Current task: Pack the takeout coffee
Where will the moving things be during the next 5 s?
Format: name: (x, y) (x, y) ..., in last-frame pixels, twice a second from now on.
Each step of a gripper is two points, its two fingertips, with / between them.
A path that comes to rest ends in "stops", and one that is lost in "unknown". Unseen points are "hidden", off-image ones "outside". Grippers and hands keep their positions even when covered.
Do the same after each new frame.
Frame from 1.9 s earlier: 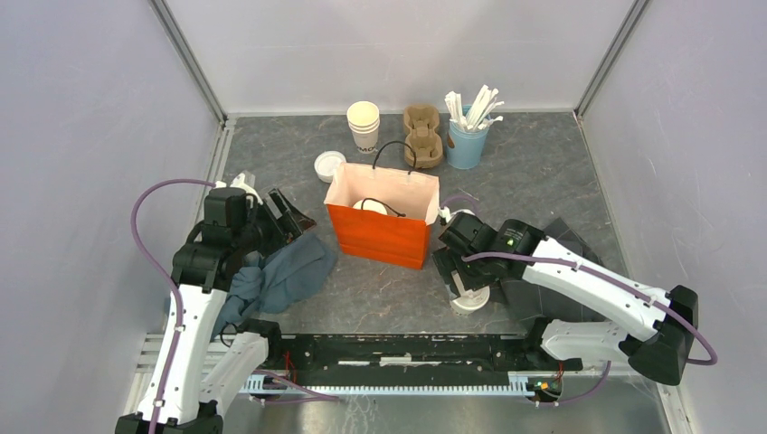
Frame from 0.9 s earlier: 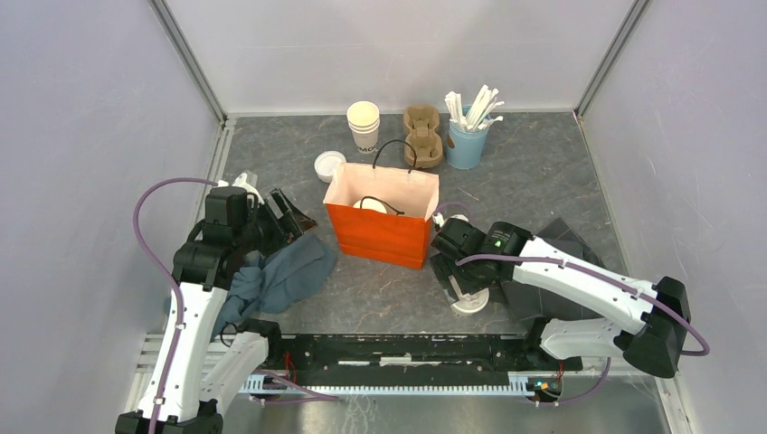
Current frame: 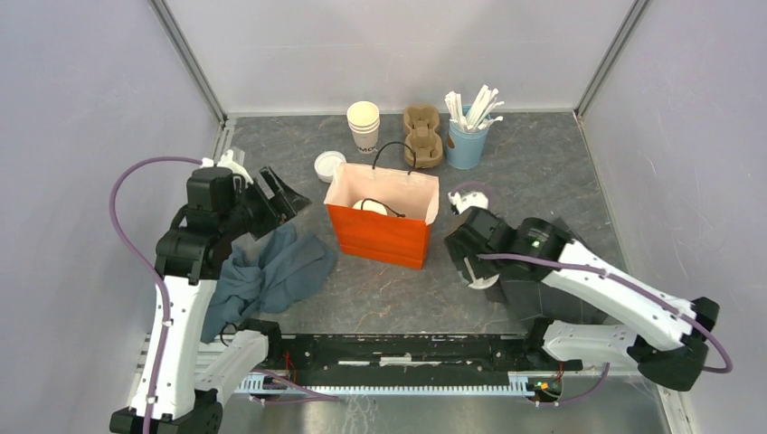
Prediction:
white lidded coffee cup with logo: (482, 273) (458, 207) (434, 146) (416, 156) (405, 165) (393, 180) (382, 196) (402, 208) (422, 206) (414, 209) (403, 212)
robot's left gripper: (285, 216)/(308, 201) (313, 180)/(334, 169) (324, 175)/(346, 170) (337, 179)/(345, 178) (341, 174)/(341, 174) (332, 187)/(332, 187) stops
robot's right gripper: (464, 271)/(493, 258) (473, 189)/(508, 173) (442, 170)/(473, 142) (416, 178)/(442, 147) (412, 185)/(434, 152) (406, 191)/(426, 158) (392, 211)/(408, 177) (428, 226)/(443, 191) (435, 224)/(452, 189) (430, 230)/(444, 195) (408, 225)/(421, 191)

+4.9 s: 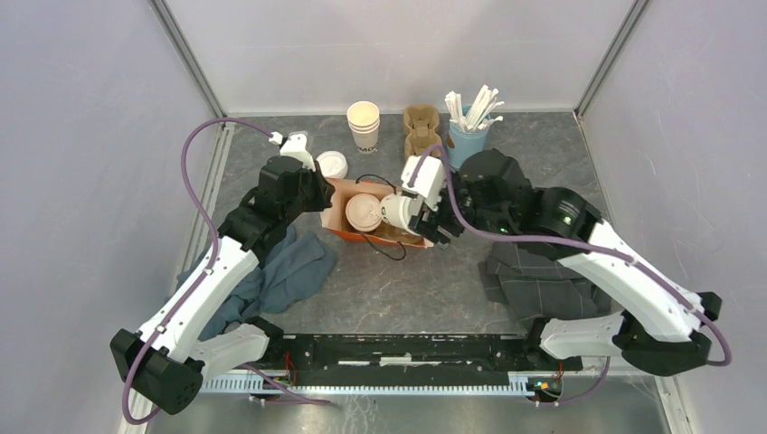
orange paper bag: (378, 215) (375, 215) (372, 217) (371, 222) (372, 225) (375, 227) stops
robot's left gripper: (333, 187)/(333, 187) (332, 184)/(332, 184) (324, 196)/(324, 196) (327, 202)/(327, 202) (329, 206)/(329, 206) (333, 206)/(333, 206) (340, 213)/(340, 213) (345, 222)/(345, 222) (345, 223)/(345, 223) (345, 217)/(345, 217) (343, 216)/(343, 216)
robot's right gripper: (415, 226)/(428, 192) (391, 230)/(403, 196) (374, 236)/(384, 203) (383, 239)/(390, 207) (390, 235)/(395, 204) (402, 246)/(405, 215) (399, 240)/(406, 211) (400, 239)/(406, 211) (400, 232)/(404, 202) (403, 236)/(401, 207) (407, 229)/(405, 200)

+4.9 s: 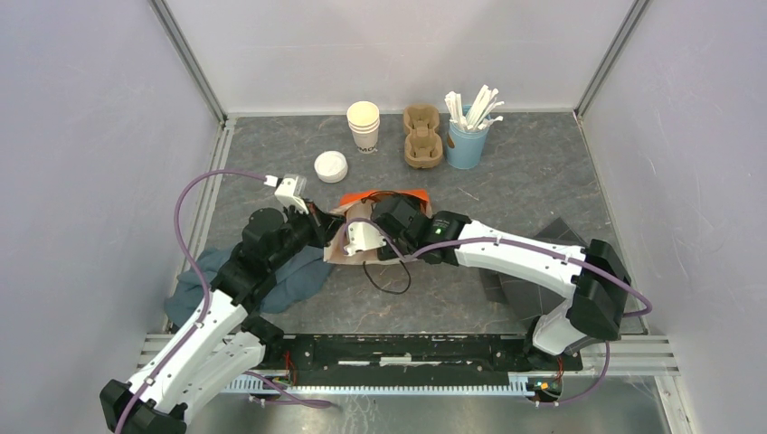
robot's right gripper: (407, 231)/(404, 202) (410, 226)/(407, 197) (411, 225)/(411, 196) (413, 228)/(415, 200) (410, 230)/(410, 202) (405, 235)/(408, 207) (405, 243)/(410, 215) (402, 245)/(408, 217) (403, 244)/(411, 215) (400, 236)/(409, 207) (403, 247)/(414, 218)

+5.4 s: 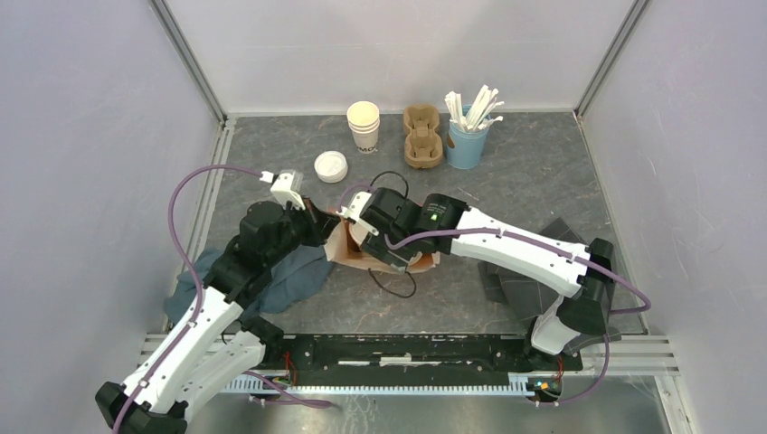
orange paper bag: (382, 235) (379, 225) (377, 216) (375, 220) (373, 226) (371, 224) (369, 221) (369, 222) stops
white lidded coffee cup: (362, 234) hidden hidden hidden hidden hidden hidden hidden (339, 229) stops
robot's left gripper: (339, 217)/(339, 217) (335, 241)/(336, 241) (339, 210)/(339, 210) (339, 216)/(339, 216) (335, 234)/(335, 234) (339, 244)/(339, 244) (334, 242)/(334, 242) (328, 225)/(329, 225) (314, 216)/(330, 210) (316, 213)/(316, 213) (320, 219)/(320, 219)
robot's right gripper: (396, 257)/(410, 230) (388, 271)/(402, 244) (387, 245)/(404, 219) (392, 230)/(408, 204) (393, 242)/(408, 216) (381, 245)/(395, 219) (383, 238)/(397, 211) (381, 235)/(393, 207) (377, 236)/(390, 209) stops

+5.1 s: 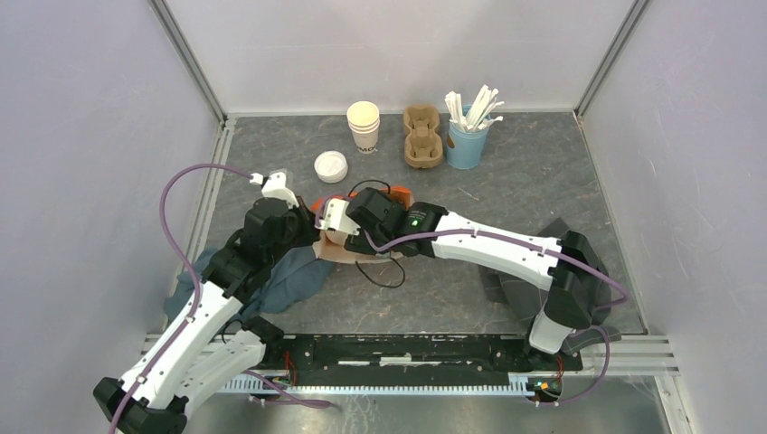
orange paper bag: (364, 225) (363, 220) (361, 215) (358, 209) (358, 206) (358, 205) (367, 212) (380, 214) (392, 216) (394, 228) (393, 232)
white lidded coffee cup: (340, 231) (340, 227) (340, 224) (339, 221) (338, 220) (338, 221) (349, 221) (363, 220) (375, 219) (376, 226) (371, 230)
robot's left gripper: (322, 219)/(322, 219) (327, 221)/(327, 221) (327, 222)/(327, 222) (329, 221)/(329, 221) (328, 221)/(328, 221) (328, 220)/(328, 220) (330, 216)/(330, 216) (339, 199)/(339, 199) (347, 198)/(347, 198) (356, 201)/(356, 201) (347, 203)/(347, 203)
robot's right gripper: (377, 238)/(384, 210) (375, 222)/(383, 195) (380, 218)/(387, 190) (367, 205)/(376, 178) (377, 203)/(387, 175) (369, 210)/(376, 183) (376, 212)/(384, 184) (390, 216)/(403, 186) (404, 225)/(416, 193) (387, 247)/(396, 217) (383, 241)/(392, 208)

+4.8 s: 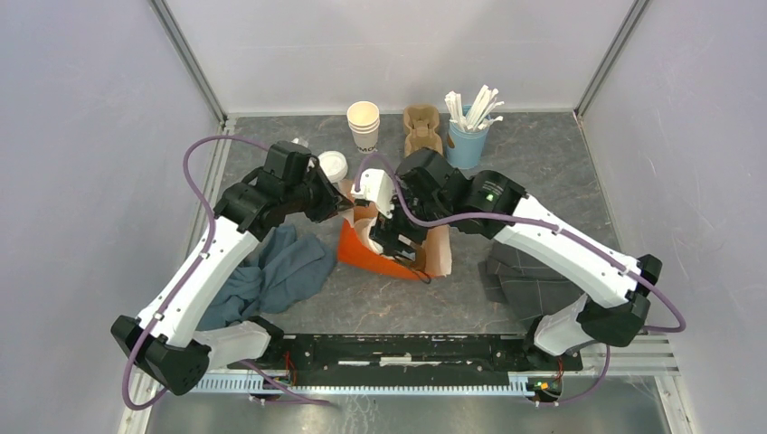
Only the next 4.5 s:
orange paper bag: (393, 237) (391, 222) (383, 201) (378, 202) (373, 202) stops
white lidded coffee cup with logo: (387, 236) (382, 187) (477, 125) hidden hidden hidden (475, 261) (471, 259) (459, 257) (458, 260)
white lidded coffee cup: (375, 235) (362, 222) (357, 216) (357, 218) stops
brown cardboard cup carrier: (394, 243) (386, 229) (378, 211) hidden hidden hidden hidden hidden hidden hidden
robot's left gripper: (351, 204)/(351, 204) (340, 201)/(340, 201) (336, 201)/(336, 201) (315, 198)/(338, 190) (316, 179)/(346, 174) (323, 179)/(352, 175) (325, 180)/(355, 176) (321, 180)/(353, 174) (324, 179)/(353, 173) (336, 186)/(353, 183)
robot's right gripper: (385, 250)/(392, 219) (387, 205)/(403, 171) (474, 154)/(510, 137) (479, 220)/(505, 206) (468, 240)/(494, 231) (460, 230)/(487, 219) (464, 264)/(488, 250) (458, 258)/(485, 241) (453, 240)/(485, 222) (409, 214)/(436, 205)

